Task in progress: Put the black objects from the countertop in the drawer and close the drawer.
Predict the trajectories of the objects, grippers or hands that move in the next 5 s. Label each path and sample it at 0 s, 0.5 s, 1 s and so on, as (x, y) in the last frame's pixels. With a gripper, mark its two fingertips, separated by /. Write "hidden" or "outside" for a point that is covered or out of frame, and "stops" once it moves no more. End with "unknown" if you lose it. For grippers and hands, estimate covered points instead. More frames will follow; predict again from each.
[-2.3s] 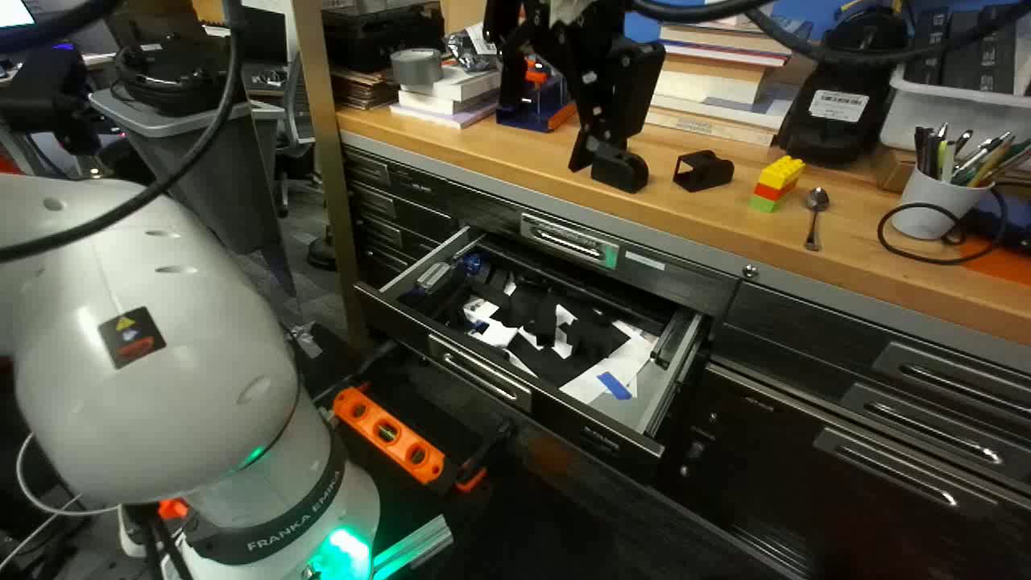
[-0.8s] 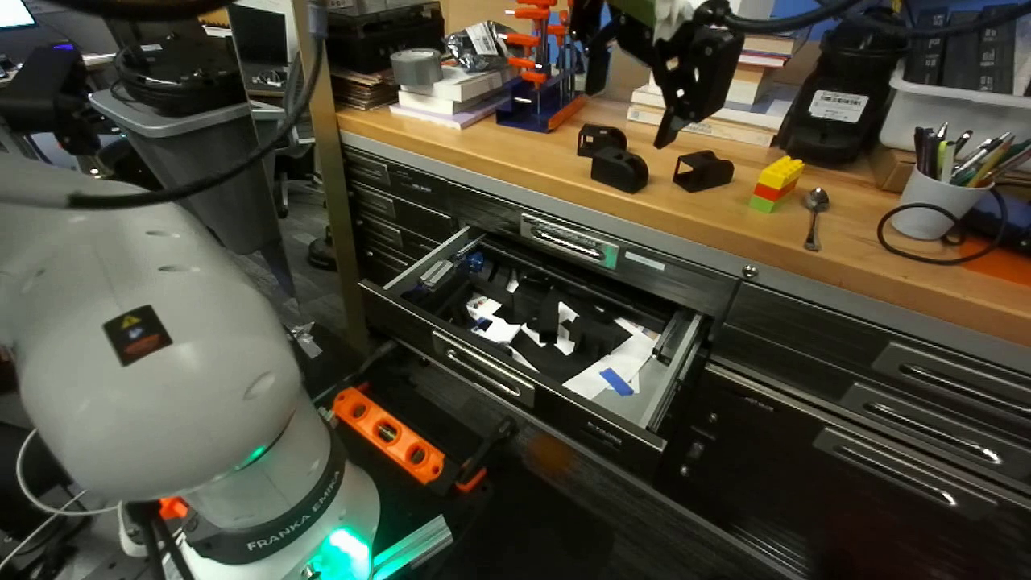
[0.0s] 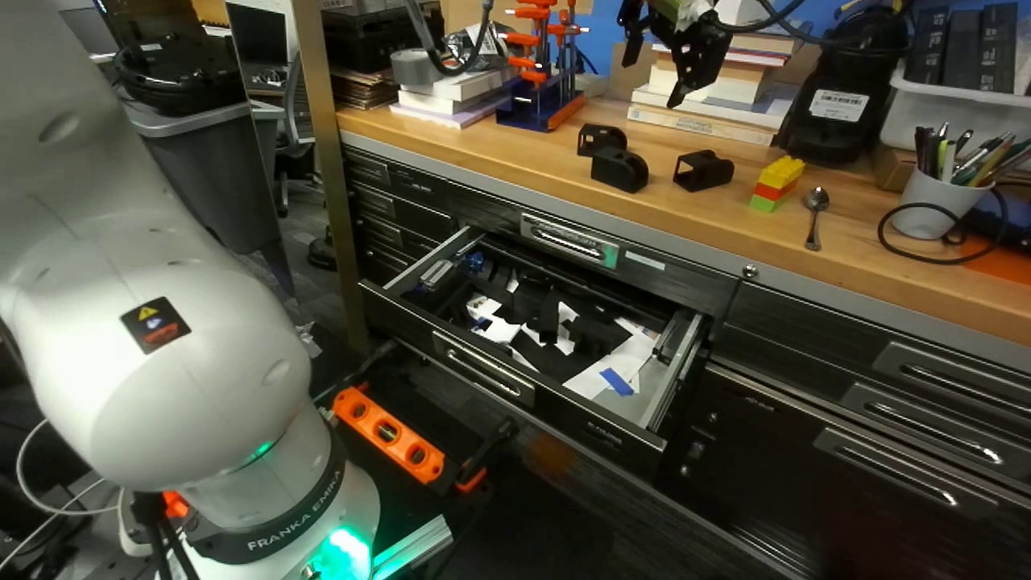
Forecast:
gripper: (675, 105)/(632, 69) (689, 143)/(642, 108) (747, 195)/(698, 159) (757, 174)/(708, 141) (739, 165)/(693, 132) (735, 175)/(692, 142) (735, 179)/(691, 152) (729, 181)/(684, 160) (712, 176)/(677, 162) (705, 175)/(681, 166) (727, 139)/(700, 128)

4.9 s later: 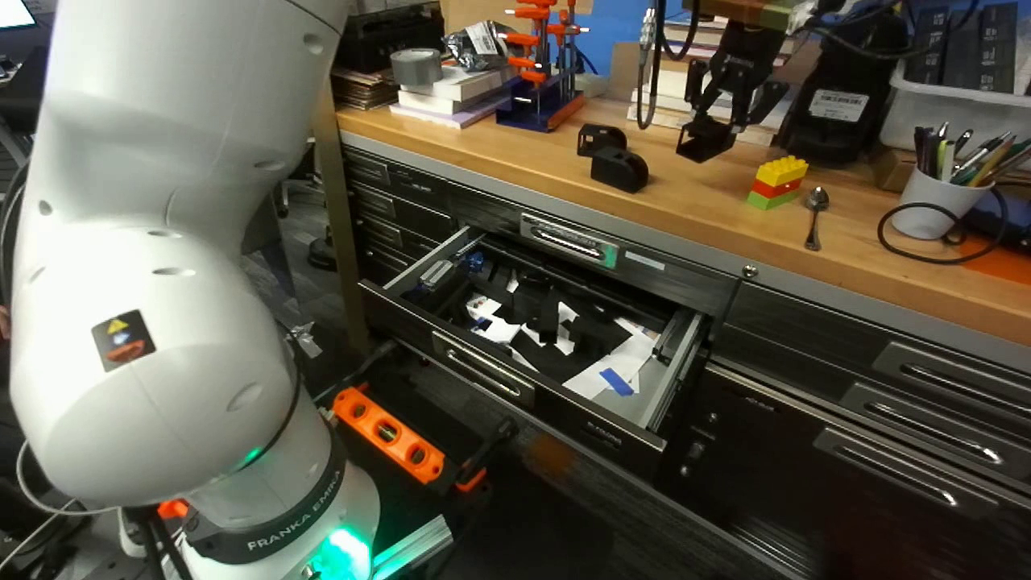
black open-frame bracket: (706, 140) (667, 179) (629, 217) (591, 257) (568, 322) (571, 362) (600, 373) (619, 379) (617, 382) stops
gripper: (723, 150)/(696, 140) (704, 133)/(678, 118) (649, 187)/(625, 168) (607, 276)/(585, 253) (587, 343)/(566, 320) (588, 378)/(568, 355) (624, 381)/(601, 358) (636, 390)/(613, 367) (645, 398)/(611, 362) (680, 359)/(633, 317) (708, 239)/(654, 202)

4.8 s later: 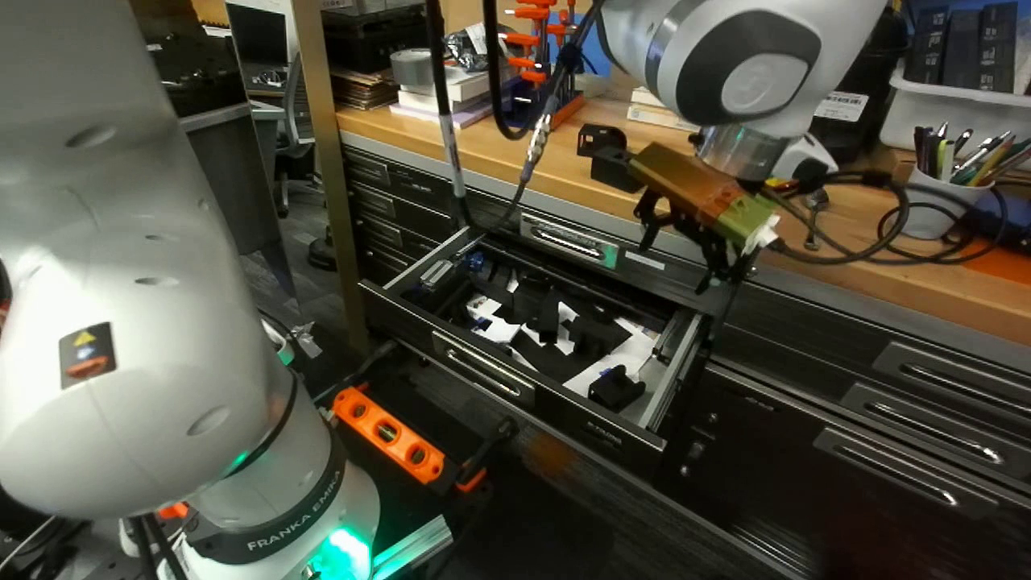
black rounded bracket: (619, 169) (619, 169) (619, 169) (619, 169) (618, 169) (615, 168) (611, 167) (599, 166) (569, 167) (542, 196) (530, 254)
gripper: (699, 293)/(646, 255) (715, 177)/(668, 139) (683, 148)/(659, 109) (648, 143)/(644, 107) (626, 162)/(632, 128) (620, 181)/(628, 148) (615, 179)/(620, 159) (608, 176)/(609, 157) (583, 168)/(576, 148) (553, 206)/(538, 182) (536, 268)/(518, 242)

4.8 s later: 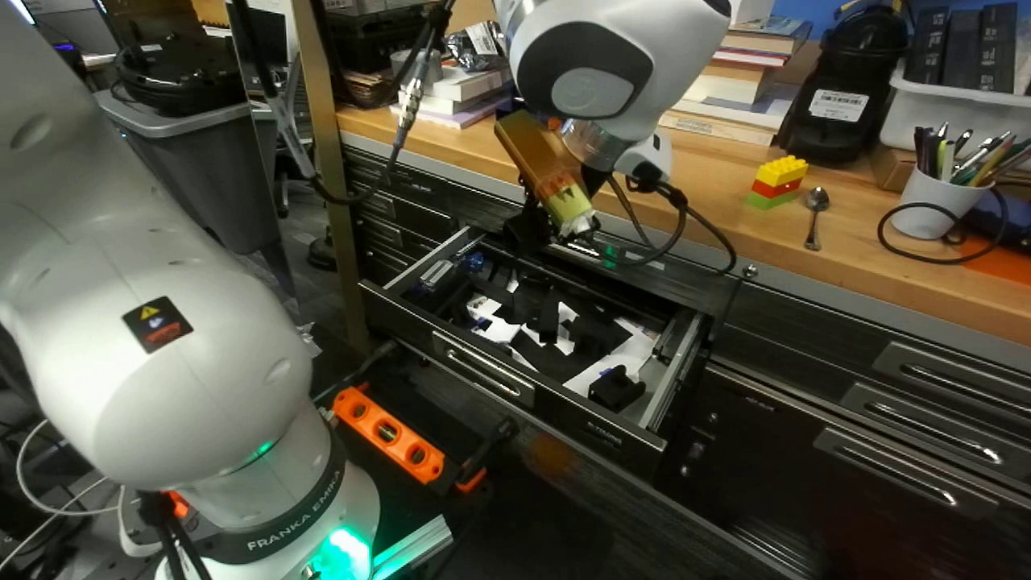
black rounded bracket: (528, 232) (533, 288) (538, 343) (555, 353) (572, 362) stops
gripper: (544, 245)/(526, 219) (532, 305)/(515, 278) (555, 356)/(538, 330) (582, 365)/(565, 341) (595, 370)/(574, 337) (623, 324)/(591, 285) (655, 226)/(615, 188) (671, 168)/(635, 129) (648, 147)/(622, 109) (623, 138)/(610, 104) (612, 138)/(603, 107)

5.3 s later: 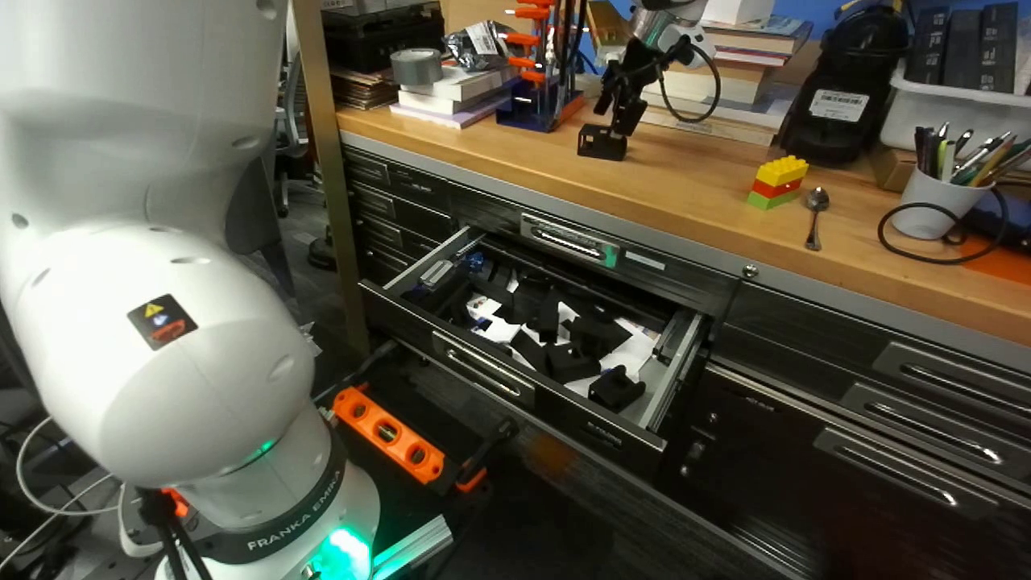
black boxy bracket: (601, 142) (601, 142) (601, 142) (599, 132) (591, 125) (540, 136) (494, 168) (480, 213) (485, 249) (490, 278) (491, 281)
gripper: (607, 147)/(599, 117) (601, 152)/(593, 125) (591, 151)/(586, 136) (594, 146)/(590, 131) (582, 131)/(578, 115) (525, 140)/(523, 122) (478, 175)/(478, 156) (464, 221)/(466, 202) (480, 243)/(484, 224) (487, 246)/(495, 226) (480, 250)/(488, 230)

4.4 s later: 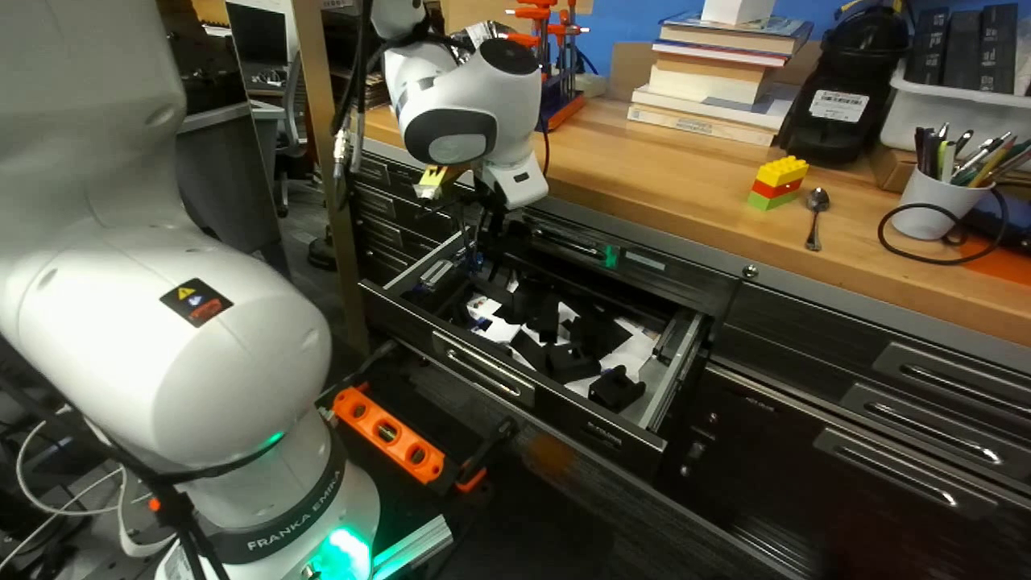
black boxy bracket: (490, 277) (491, 281) (492, 284) (496, 287) (512, 290) (528, 290) (533, 290) stops
gripper: (489, 245)/(496, 226) (480, 249)/(488, 229) (476, 257)/(486, 238) (483, 261)/(494, 242) (502, 269)/(514, 247) (493, 283)/(513, 248) (469, 330)/(491, 296) (496, 326)/(512, 292) (473, 294)/(496, 270) (432, 278)/(464, 258) (417, 294)/(452, 274)

